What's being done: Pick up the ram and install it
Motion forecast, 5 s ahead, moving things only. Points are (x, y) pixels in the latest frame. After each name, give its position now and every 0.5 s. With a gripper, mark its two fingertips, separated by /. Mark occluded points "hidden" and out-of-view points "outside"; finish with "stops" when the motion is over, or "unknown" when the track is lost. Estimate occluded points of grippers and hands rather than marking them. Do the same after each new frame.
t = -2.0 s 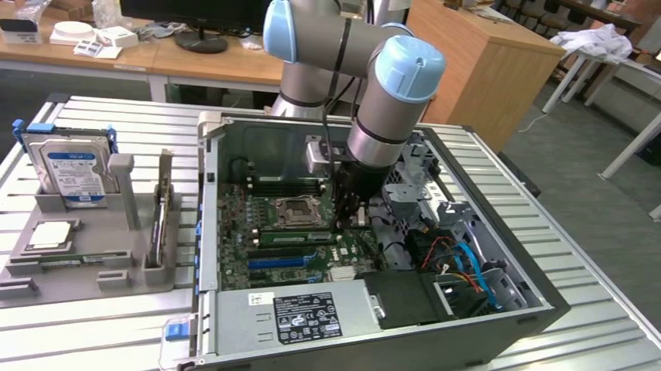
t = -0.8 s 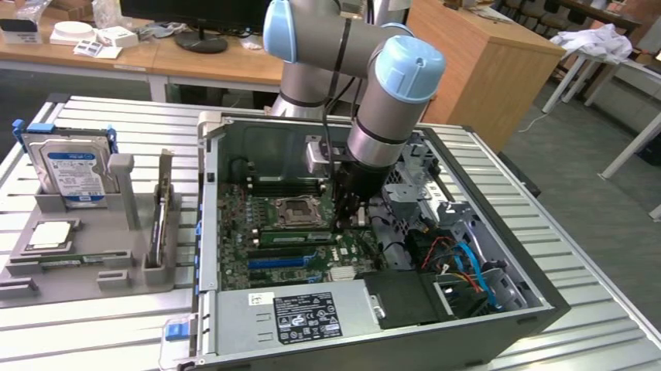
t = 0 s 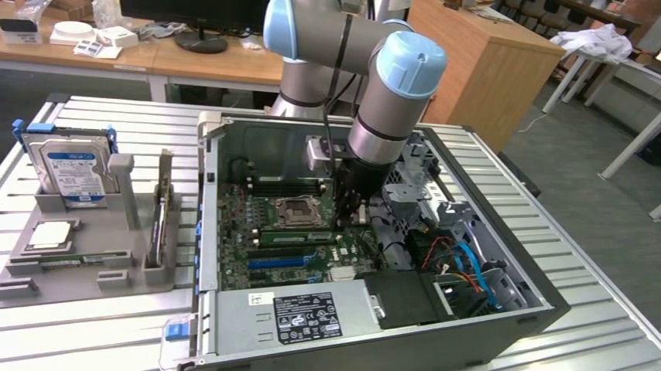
gripper: (336, 230)/(336, 230) (336, 229)/(336, 230) (336, 228)/(336, 228) (336, 228)/(336, 228) (335, 228)/(335, 228) (331, 228)/(331, 228) (325, 228)/(325, 228) (319, 228)/(319, 228) (314, 228)/(314, 228) (309, 228)/(309, 228) (304, 228)/(304, 228)

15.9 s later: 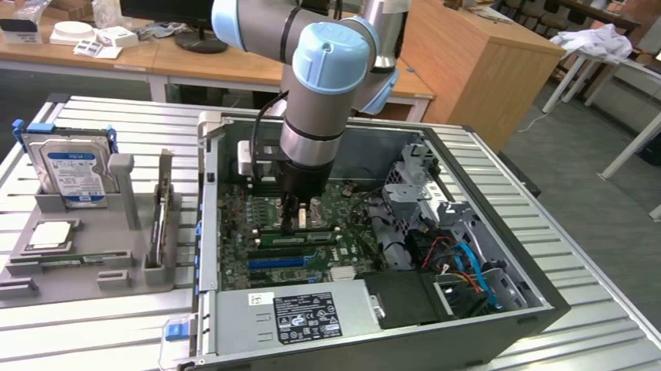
gripper: (286, 234)/(286, 235) (286, 234)/(286, 235) (286, 234)/(286, 235) (286, 234)/(286, 235) (286, 234)/(286, 235) (286, 234)/(286, 235) (286, 233)/(286, 233) (287, 229)/(287, 229) (288, 224)/(288, 225) (290, 217)/(290, 217) (291, 210)/(291, 211)

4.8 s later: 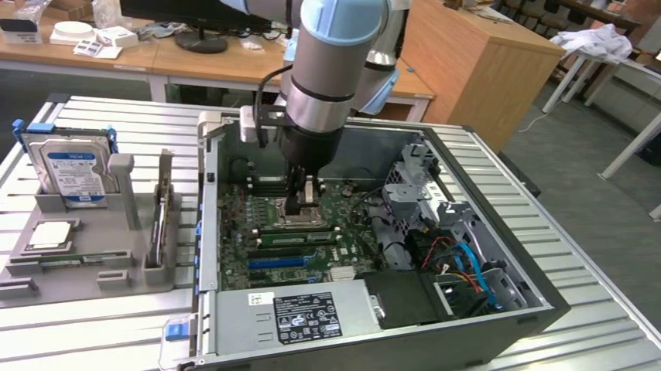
gripper: (290, 213)/(290, 213) (292, 206)/(292, 207) (293, 200)/(293, 201) (294, 196)/(294, 197) (295, 193)/(295, 194) (295, 193)/(295, 193) (295, 193)/(296, 193) (298, 193)/(298, 193) (302, 193)/(302, 193) (305, 193)/(305, 193) (308, 193)/(308, 193)

